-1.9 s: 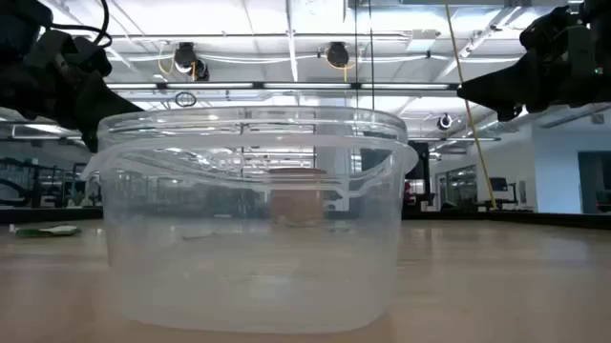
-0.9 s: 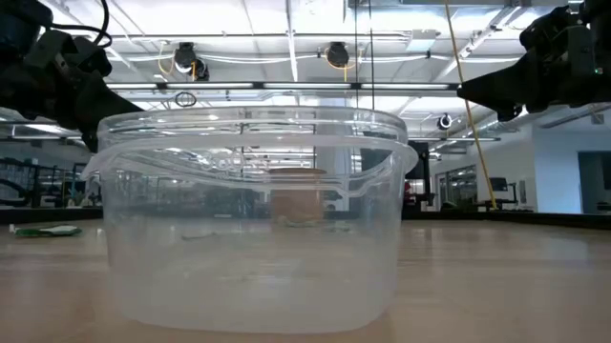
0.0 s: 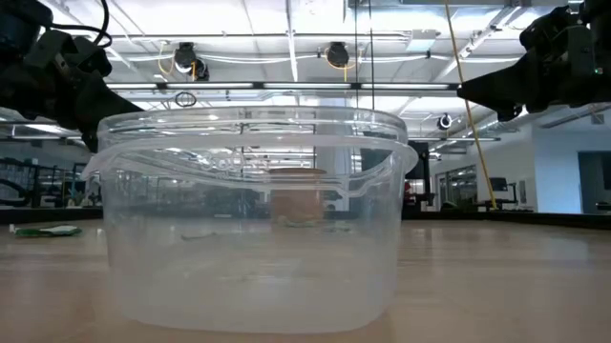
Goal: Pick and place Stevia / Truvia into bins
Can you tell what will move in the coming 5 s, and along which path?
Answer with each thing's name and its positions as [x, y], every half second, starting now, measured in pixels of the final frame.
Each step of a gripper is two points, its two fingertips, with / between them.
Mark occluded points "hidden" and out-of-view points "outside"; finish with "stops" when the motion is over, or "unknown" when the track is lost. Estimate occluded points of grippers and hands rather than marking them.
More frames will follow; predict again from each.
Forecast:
clear plastic container: [251, 219] [251, 219] [251, 219] [251, 219] [251, 219] [251, 219] [251, 219] [251, 219] [251, 219] [251, 219] [241, 203]
green and white sweetener packet: [46, 231] [46, 231] [46, 231] [46, 231] [46, 231] [46, 231] [46, 231] [105, 199] [180, 160] [254, 120] [277, 221]
robot's left gripper: [152, 123]/[151, 120] [152, 123]/[151, 120] [156, 116]/[155, 113] [155, 117]/[154, 114] [159, 112]/[158, 109] [65, 183]/[63, 180] [58, 222]/[53, 218] [61, 237]/[54, 235] [128, 156]/[128, 156] [258, 109]/[257, 109] [296, 189]/[295, 188]
robot's right gripper: [464, 90]/[460, 95] [464, 90]/[460, 95] [464, 90]/[460, 95] [464, 90]/[460, 95] [464, 90]/[460, 94] [463, 86]/[460, 90] [463, 86]/[460, 91] [463, 86]/[460, 91] [463, 88]/[460, 93] [462, 100]/[458, 106] [461, 114]/[458, 119]

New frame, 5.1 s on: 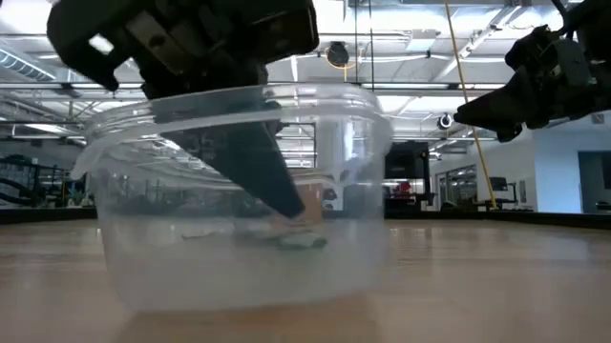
clear plastic container: [239, 199] [239, 216] stops
green and white sweetener packet: [282, 239] [253, 246] stops
white printed sweetener packet: hidden hidden hidden hidden hidden hidden hidden hidden hidden [283, 182] [277, 217]
robot's left gripper: [293, 204]/[291, 203] [293, 108]/[290, 103] [279, 59]/[278, 56] [280, 69]/[280, 66] [278, 70]/[279, 67] [279, 70]/[279, 67] [276, 66]/[276, 63] outside outside outside outside
robot's right gripper: [461, 115]/[458, 120] [466, 115]/[462, 120] [474, 29]/[463, 41] [526, 41]/[500, 54] outside outside outside [490, 160]/[487, 161] [295, 19]/[294, 20] [264, 171]/[263, 170] [267, 176]/[254, 172]

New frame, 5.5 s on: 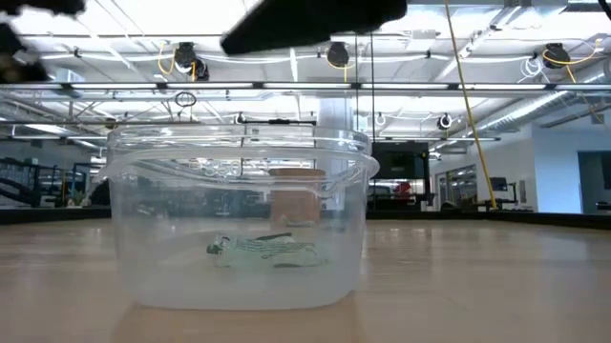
white printed sweetener packet: hidden hidden hidden hidden hidden hidden hidden hidden [110, 17] [199, 84] [235, 175]
robot's left gripper: outside outside outside outside outside outside outside outside outside [211, 48]/[209, 47] [229, 114]/[213, 112]
robot's right gripper: [247, 35]/[234, 43] [248, 8]/[238, 16] [255, 29]/[244, 35] [257, 32]/[247, 38] [258, 32]/[247, 38] [258, 32]/[247, 38] [257, 31]/[246, 37] [257, 31]/[246, 37] [365, 28]/[343, 44] [524, 10]/[476, 43] outside/[510, 30]

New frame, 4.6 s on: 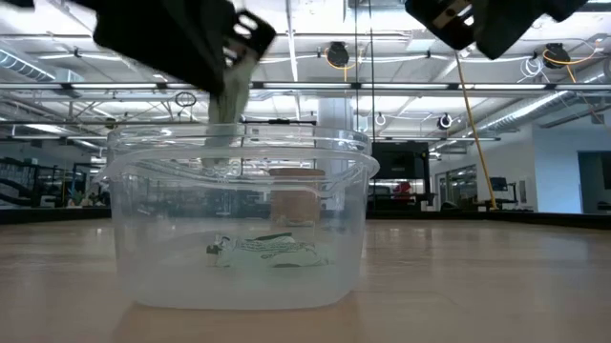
white printed sweetener packet: [228, 107] [236, 192] [240, 226] stops
white printed sweetener packet: hidden hidden hidden hidden hidden hidden hidden hidden [305, 17] [265, 170] [274, 197]
robot's left gripper: [217, 84]/[216, 84] [232, 113]/[213, 111] [302, 68]/[290, 68] [304, 14]/[297, 6] [297, 26]/[289, 19] [289, 37]/[280, 31] [289, 37]/[280, 31] [288, 38]/[279, 33] outside [243, 14]/[241, 10] [240, 14]/[237, 9]
robot's right gripper: [546, 0]/[492, 37] outside/[510, 30] outside/[605, 141] outside outside outside outside outside [344, 30]/[344, 30] [291, 151]/[291, 151] [302, 161]/[287, 159]

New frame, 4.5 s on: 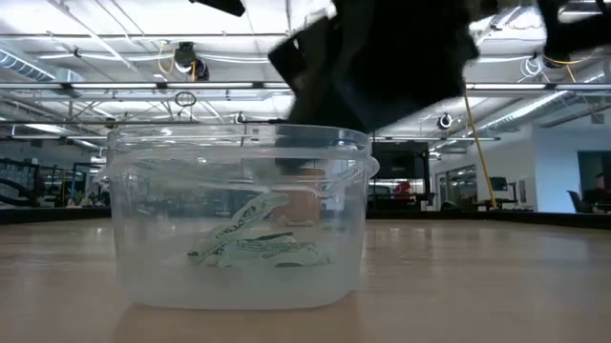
clear plastic container: [239, 216] [244, 216] [250, 216] [256, 216] stops
green and white sweetener packet: [253, 246] [257, 246] [261, 246] stops
white printed sweetener packet: [271, 252] [276, 253] [281, 253] stops
white printed sweetener packet: [265, 170] [274, 197] [283, 224] [292, 252] stops
robot's left gripper: [243, 14]/[241, 10] [240, 14]/[237, 9] [237, 35]/[237, 30] [257, 98]/[256, 97] [278, 190]/[276, 194] [284, 210]/[282, 216] [285, 210]/[283, 216] [285, 216]/[282, 222] [285, 220]/[284, 220] [295, 184]/[295, 184] [276, 208]/[273, 214]
robot's right gripper: [291, 151]/[291, 151] [302, 161]/[287, 159] [334, 22]/[327, 25] [384, 112]/[380, 114] [379, 154]/[378, 154] [376, 150]/[375, 150] [376, 149]/[374, 149] stops

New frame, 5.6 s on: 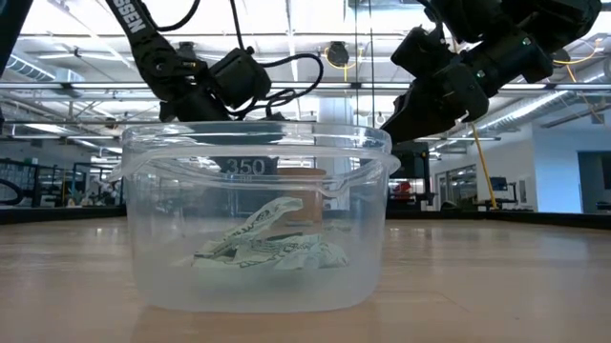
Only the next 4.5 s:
white printed sweetener packet: [250, 229] [250, 229] [250, 229] [250, 229] [250, 229] [249, 234] [247, 241] stops
white printed sweetener packet: [202, 235] [202, 235] [221, 227] [254, 62] [290, 119] [295, 175] [291, 214] [289, 222] stops
robot's left gripper: [287, 205]/[280, 214] [290, 220]/[285, 228] [291, 204]/[291, 204] [254, 27]/[253, 27] [276, 53]/[276, 52] [299, 134]/[297, 134] [282, 158]/[275, 156] [305, 80]/[278, 70] [263, 43]/[242, 36] [256, 62]/[237, 57]
robot's right gripper: [372, 141]/[370, 141] [371, 140]/[370, 141] [372, 141]/[370, 141] [369, 137]/[367, 137] [369, 129]/[368, 131] [372, 128]/[370, 130] [373, 130]/[371, 132] [360, 152]/[358, 152] [352, 216]/[354, 213] [349, 229]/[351, 228]

